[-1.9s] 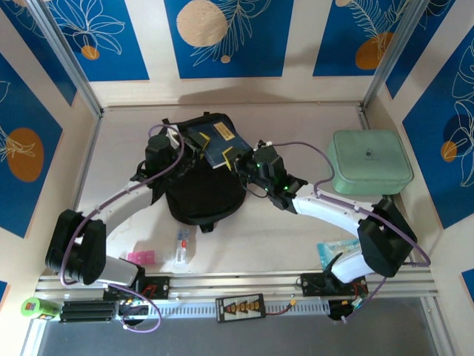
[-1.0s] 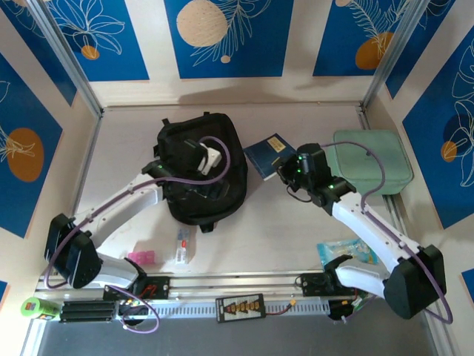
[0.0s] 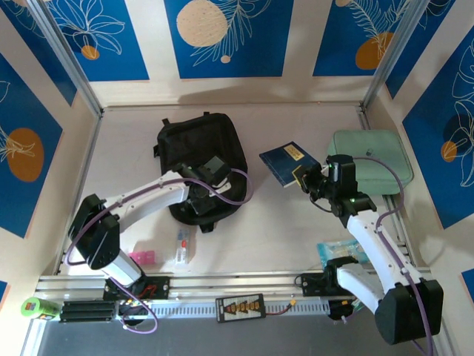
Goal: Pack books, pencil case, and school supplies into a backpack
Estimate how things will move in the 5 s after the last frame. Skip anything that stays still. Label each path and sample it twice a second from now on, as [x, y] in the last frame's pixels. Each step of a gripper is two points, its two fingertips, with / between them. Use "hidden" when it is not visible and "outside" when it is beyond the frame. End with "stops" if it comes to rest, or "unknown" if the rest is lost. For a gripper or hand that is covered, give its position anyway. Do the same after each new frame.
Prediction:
black backpack: [202, 169] [202, 169] [204, 169] [209, 168] [209, 167] [209, 167] [210, 167] [212, 165] [214, 163] [216, 162] [222, 159]
blue book with yellow label: [290, 164] [294, 163] [299, 160] [290, 165] [270, 162] [251, 160] [231, 157] hidden hidden hidden hidden
left gripper: [207, 211]/[201, 214] [204, 201]/[199, 203] [213, 182]/[208, 185] [218, 168]/[213, 171] [220, 165]/[215, 168] [223, 161]/[218, 165] [225, 158]/[220, 162] [231, 162]/[225, 165] [236, 165]/[231, 169] [241, 169]/[236, 173] [245, 158]/[239, 168]
right gripper: [293, 171]/[296, 176] [296, 171]/[300, 175] [302, 169]/[306, 174] [294, 174]/[298, 178] [274, 171]/[277, 176] [253, 169]/[257, 174] [233, 167]/[236, 171] [249, 168]/[253, 174] [265, 169]/[269, 176] [281, 171]/[286, 179] [283, 174]/[288, 182]

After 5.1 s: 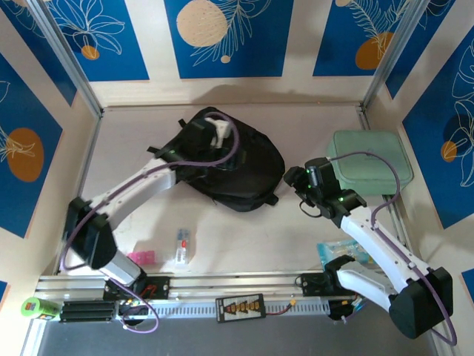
left gripper: [245, 155]/[238, 168] [190, 174]/[195, 182] [192, 169]/[196, 176] [194, 163]/[198, 169] [196, 161]/[199, 166] stops
right gripper: [284, 175]/[288, 183] [273, 174]/[277, 182] [259, 173]/[261, 184] [236, 176]/[236, 189] [211, 187]/[213, 199] [209, 190]/[214, 196] [214, 194]/[218, 198] [237, 203]/[241, 206] [240, 205]/[246, 208] [239, 205]/[244, 208] [237, 204]/[241, 207]

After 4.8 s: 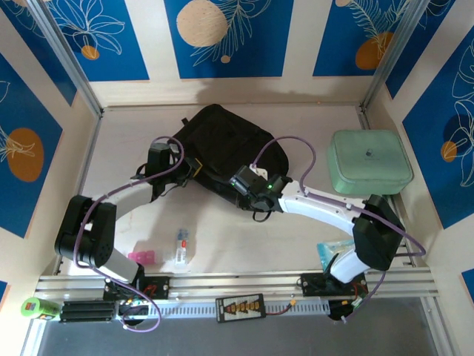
black backpack: [228, 156] [228, 156] [228, 156] [229, 153] [229, 151] [224, 150] [218, 149] [216, 149] [216, 149] [216, 149] [224, 149]
left gripper: [199, 161]/[201, 166] [199, 161]/[201, 166] [197, 159]/[200, 164] [193, 154]/[196, 159] [189, 148]/[192, 154] [191, 158]/[194, 163] [193, 168]/[196, 173] [195, 171]/[198, 177] [196, 172]/[199, 177] [197, 172]/[200, 177] [202, 170]/[205, 175]
right gripper: [238, 204]/[242, 208] [235, 203]/[240, 207] [235, 202]/[240, 206] [237, 202]/[241, 207] [240, 202]/[242, 208] [225, 200]/[228, 207] [209, 199]/[213, 207] [211, 197]/[216, 205] [225, 195]/[229, 201] [239, 193]/[243, 197] [246, 200]/[248, 205]

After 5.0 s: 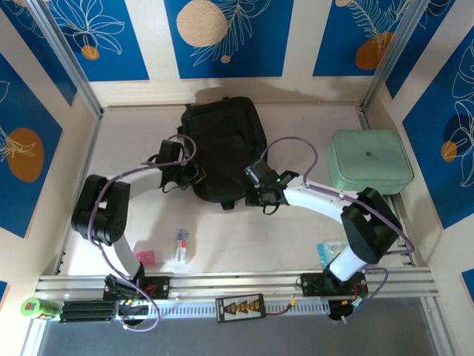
black backpack: [224, 149] [231, 150] [236, 151] [237, 151] [238, 151] [237, 151] [237, 152] [237, 153] [237, 153] [238, 157] [239, 161]
left gripper: [202, 170]/[205, 175] [203, 171]/[206, 177] [203, 174]/[206, 179] [199, 177]/[202, 182] [199, 178]/[202, 183] [201, 180]/[203, 185] [202, 182]/[204, 188] [202, 182]/[204, 188] [202, 182]/[204, 188] [204, 177]/[206, 185] [206, 173]/[208, 182]
right gripper: [246, 200]/[248, 205] [232, 200]/[235, 208] [222, 201]/[225, 210] [233, 201]/[236, 208] [255, 189]/[258, 193] [257, 178]/[262, 180] [260, 166]/[266, 168] [257, 171]/[263, 174] [253, 174]/[259, 177] [262, 172]/[269, 175] [272, 170]/[278, 174]

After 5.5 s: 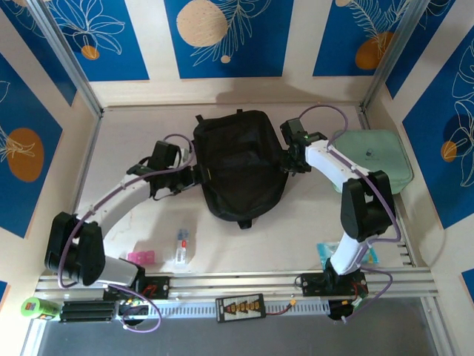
black backpack: [240, 165] [239, 170] [238, 175] [237, 179] [237, 181] [237, 183] [237, 183] [237, 183] [237, 183] [238, 183] [237, 178]
left gripper: [207, 168]/[210, 179] [214, 158]/[216, 169] [221, 148]/[223, 158] [231, 145]/[233, 156] [245, 152]/[246, 164] [260, 159]/[259, 173] [261, 162]/[260, 176] [256, 164]/[253, 171] [245, 165]/[241, 171] [228, 169]/[224, 174] [207, 169]/[203, 173]
right gripper: [282, 168]/[287, 172] [259, 181]/[263, 188] [236, 194]/[240, 203] [231, 196]/[233, 207] [252, 181]/[252, 191] [273, 167]/[272, 176] [273, 167]/[272, 176] [273, 168]/[272, 177] [273, 174]/[273, 182] [276, 179]/[278, 185] [273, 172]/[278, 176]

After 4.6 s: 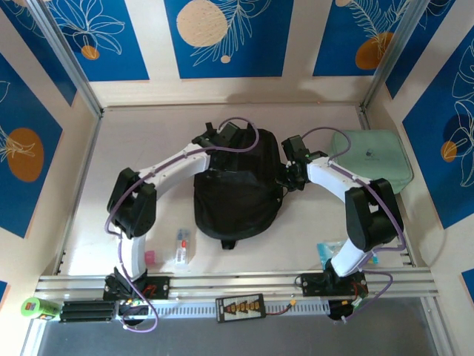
black backpack: [238, 183] [236, 177] [235, 174] [233, 171] stops
clear plastic stationery case with red label: [182, 247] [182, 247] [182, 247] [182, 247] [181, 247] [186, 226] [196, 204] [207, 189] [216, 177] [229, 171] [247, 165]
left gripper: [224, 171]/[220, 174] [203, 169]/[199, 173] [199, 197]/[188, 200] [196, 225]/[178, 226] [190, 236]/[175, 237] [194, 215]/[180, 217] [202, 191]/[188, 197] [210, 175]/[198, 184] [216, 159]/[203, 175] [206, 158]/[194, 173] [215, 175]/[211, 184]
right gripper: [276, 179]/[280, 185] [273, 170]/[277, 174] [268, 165]/[269, 172] [263, 160]/[262, 170] [260, 160]/[259, 171] [249, 170]/[248, 182] [236, 179]/[238, 187] [225, 184]/[230, 185] [216, 188]/[224, 184] [229, 184]/[237, 180] [244, 178]/[253, 174]

